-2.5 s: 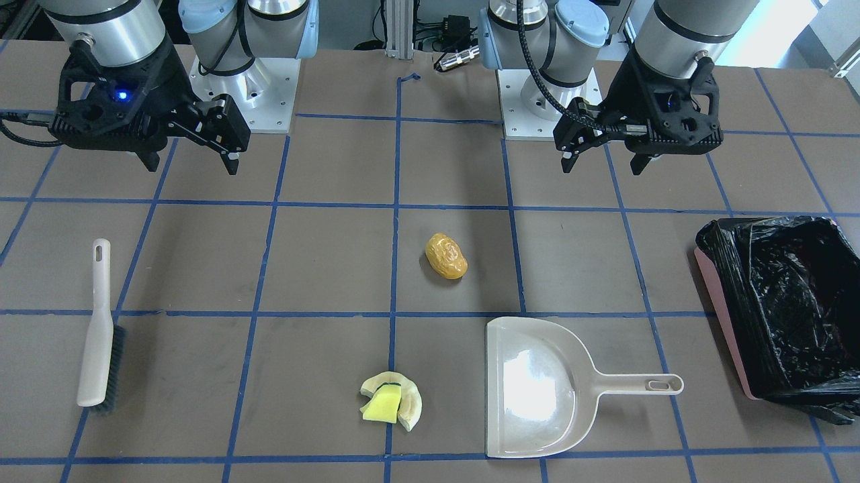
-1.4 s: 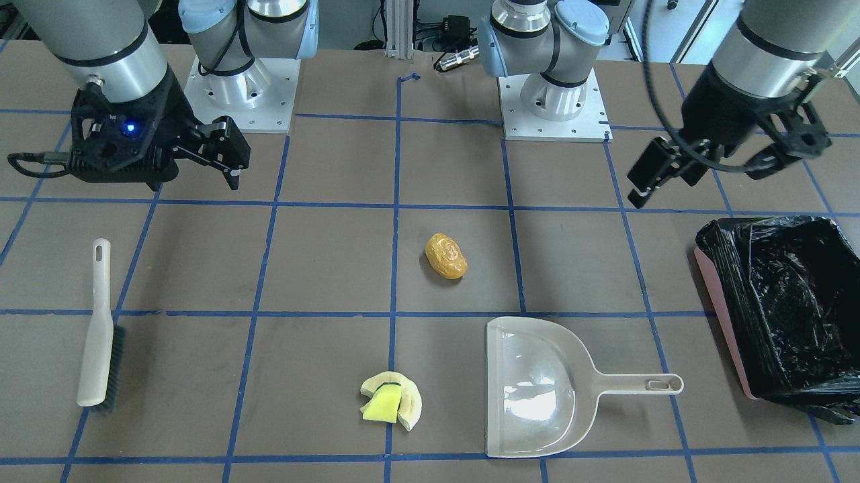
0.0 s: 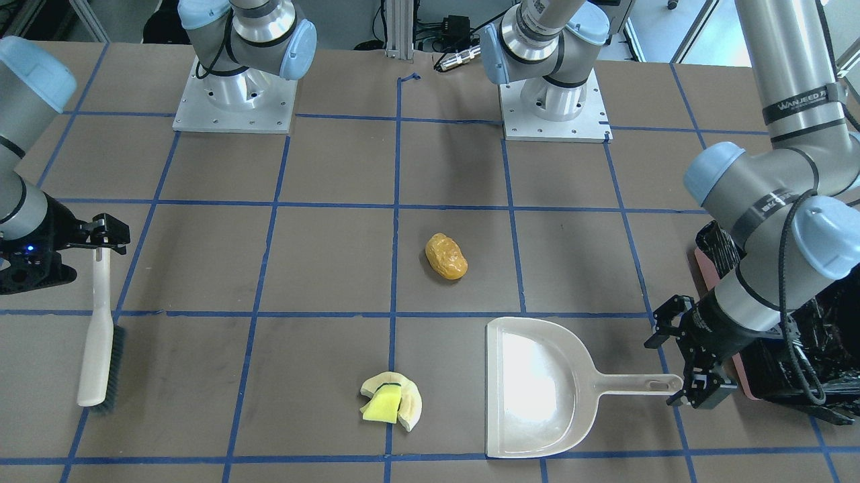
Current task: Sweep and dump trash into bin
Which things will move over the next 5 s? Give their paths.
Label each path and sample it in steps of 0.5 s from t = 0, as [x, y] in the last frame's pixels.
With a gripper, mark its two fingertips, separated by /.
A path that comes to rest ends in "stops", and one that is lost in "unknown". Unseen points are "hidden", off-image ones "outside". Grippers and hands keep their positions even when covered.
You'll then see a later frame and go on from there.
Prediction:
white hand brush: [99, 333] [99, 333] [100, 333] [96, 334] [159, 343] [268, 355] [377, 367] [411, 344] [390, 295] [368, 247] [379, 234]
beige dustpan: [554, 386] [554, 386] [550, 394] [533, 413] [514, 409] [506, 399] [498, 390] [502, 373] [515, 350] [528, 327] [533, 308]
pale curved food scrap: [396, 396] [396, 396] [396, 396] [396, 396] [413, 393] [438, 389] [464, 384] [485, 370] [504, 347] [523, 325] [530, 307]
yellow sponge wedge: [383, 404] [383, 404] [383, 404] [383, 404] [400, 402] [427, 399] [454, 396] [477, 382] [498, 359] [519, 337] [527, 319]
robot's left gripper: [647, 350]/[669, 403] [633, 363]/[657, 415] [630, 373]/[648, 415] [612, 392]/[620, 412] [578, 385]/[581, 405] [577, 372]/[577, 391] [579, 381]/[580, 400] [578, 384]/[580, 404] [590, 379]/[590, 399] [619, 346]/[618, 363] [609, 296]/[608, 312]
robot's right gripper: [119, 250]/[60, 260] [120, 257]/[70, 264] [123, 256]/[86, 262] [110, 259]/[95, 261] [142, 262]/[126, 262] [265, 262]/[250, 262] [366, 289]/[351, 291] [450, 278]/[436, 281] [400, 235]/[385, 237] [388, 161]/[374, 159] [408, 161]/[397, 155]

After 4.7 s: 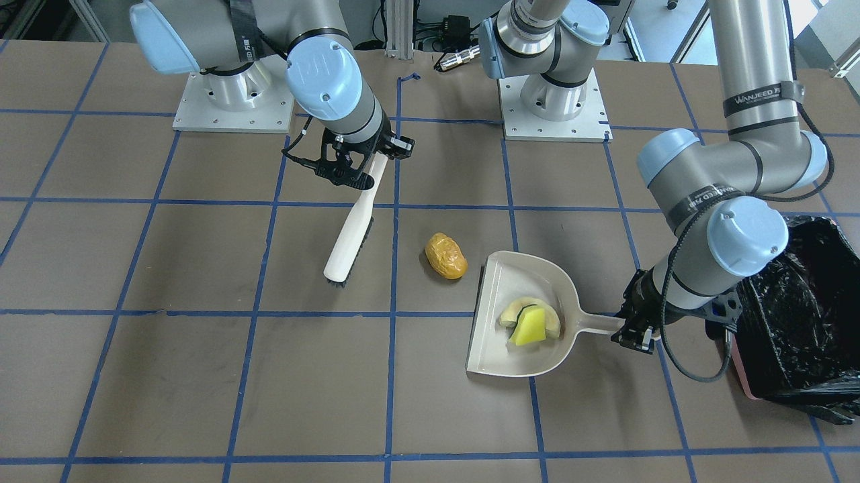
white hand brush: [357, 223] [401, 246] [445, 270] [459, 278] [461, 278] [437, 236] [427, 220] [439, 241] [452, 262] [440, 282] [385, 304]
beige dustpan: [535, 315] [532, 300] [529, 285] [527, 286] [527, 291] [527, 294] [526, 295] [526, 294] [525, 293] [522, 292] [516, 289]
orange-brown potato-like lump: [446, 256] [459, 259] [471, 262] [464, 265] [451, 267] [451, 268] [456, 273] [467, 283] [478, 293] [482, 299] [474, 299]
pale curved food scrap: [532, 314] [527, 300] [522, 286] [521, 287] [521, 291] [521, 295] [522, 297] [523, 297] [525, 298] [523, 297] [515, 295]
yellow sponge wedge: [529, 326] [525, 312] [521, 297] [519, 298] [519, 303] [520, 306] [521, 308] [523, 310] [525, 311] [524, 312] [517, 311]
robot's left gripper: [615, 318]/[614, 335] [605, 285]/[604, 301] [603, 283]/[602, 299] [602, 286]/[601, 302] [604, 292]/[605, 309] [608, 299]/[609, 315] [600, 287]/[601, 303] [599, 287]/[600, 302] [600, 287]/[601, 303] [599, 287]/[599, 303] [590, 286]/[591, 301]
robot's right gripper: [395, 155]/[382, 150] [427, 174]/[416, 168] [483, 213]/[472, 207] [526, 232]/[514, 226] [504, 214]/[491, 208] [450, 163]/[437, 158] [448, 146]/[437, 142] [488, 186]/[476, 183] [495, 206]/[482, 202] [468, 186]/[455, 182] [442, 184]/[429, 181]

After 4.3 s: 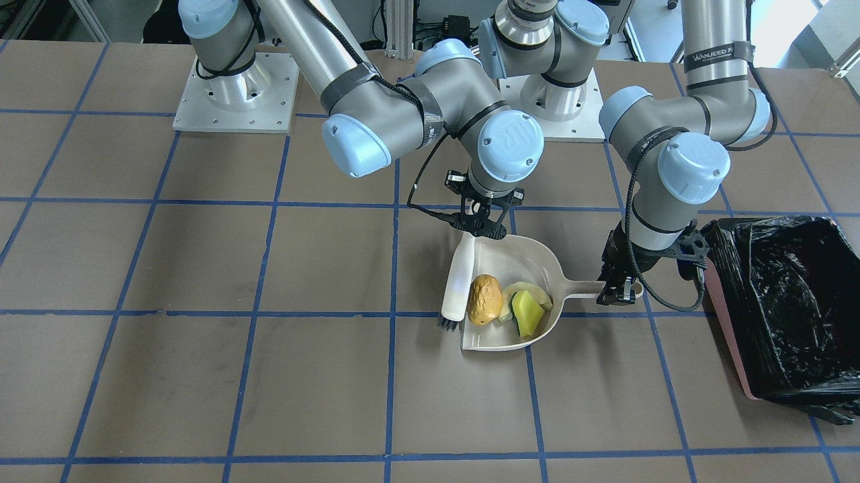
white hand brush: [460, 275] [404, 297] [348, 318] [206, 338] [124, 348] [88, 354] [91, 352] [94, 349] [101, 340] stops
beige dustpan: [524, 293] [518, 290] [512, 288] [527, 294] [601, 308] [703, 323] [766, 304] [827, 284] [847, 284] [851, 295] [849, 299]
orange-brown potato-like lump: [485, 299] [477, 299] [468, 299] [479, 309] [558, 327] [670, 347] [747, 324] [821, 300] [836, 298] [841, 305] [814, 289]
pale curved food scrap: [525, 298] [518, 296] [510, 294] [526, 300] [601, 311] [703, 323] [776, 304] [847, 284] hidden hidden hidden
yellow sponge wedge: [527, 313] [520, 311] [512, 310] [529, 319] [608, 331] [717, 343] [788, 318] [857, 293] hidden hidden hidden
robot's left gripper: [599, 288]/[600, 303] [595, 286]/[596, 302] [584, 286]/[585, 301] [607, 290]/[609, 309] [686, 298]/[694, 319] [786, 290]/[801, 310] outside outside outside outside outside
robot's right gripper: [479, 196]/[466, 193] [457, 178]/[444, 174] [384, 217]/[370, 214] [238, 259]/[221, 258] [131, 265]/[115, 265] [116, 276]/[100, 276] [119, 275]/[104, 275] [122, 273]/[106, 273] [126, 273]/[96, 274] [88, 263]/[24, 261] [37, 202]/outside

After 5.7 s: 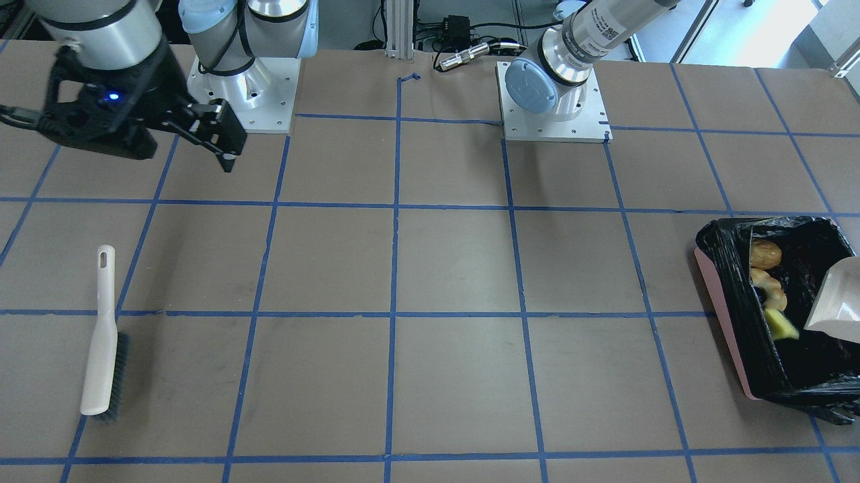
beige dustpan: [844, 301] [841, 306] [815, 326] [764, 351] [674, 364] [584, 376] [556, 381] [555, 382] [555, 384] [557, 386] [560, 389]
yellow sponge wedge: [781, 325] [783, 346] hidden hidden hidden hidden hidden hidden [783, 354] stops
robot's left gripper: outside outside outside outside [709, 357]/[713, 378] [657, 361]/[662, 382] [634, 373]/[637, 393] [632, 379]/[633, 398] [639, 380]/[641, 400] stops
robot's right gripper: [224, 166]/[152, 153] [276, 180]/[199, 173] [285, 163]/[209, 159] [291, 156]/[219, 153] [291, 167]/[219, 164] [281, 170]/[208, 164] [278, 171]/[204, 166] [273, 174]/[198, 168] stops

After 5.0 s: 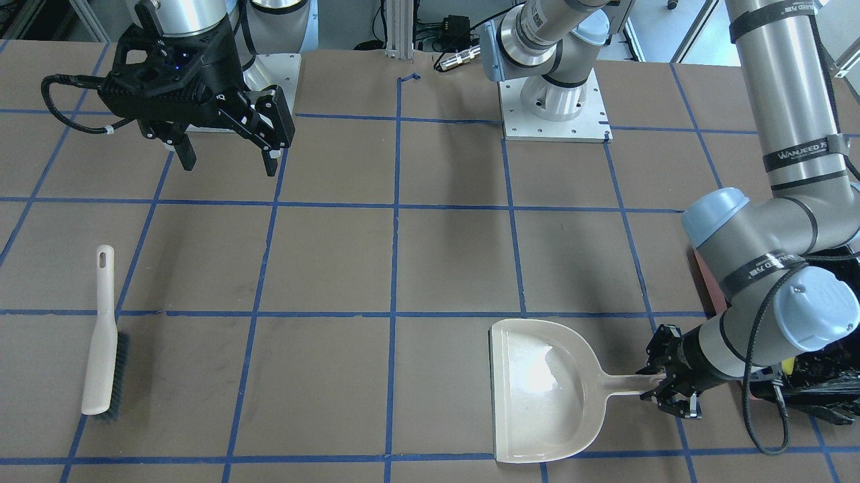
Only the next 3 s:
robot's left gripper: [640, 378]/[644, 398] [642, 376]/[646, 396] [645, 366]/[652, 397] [670, 358]/[655, 390] [689, 306]/[640, 326] [680, 240]/[619, 252] [671, 213]/[604, 211]

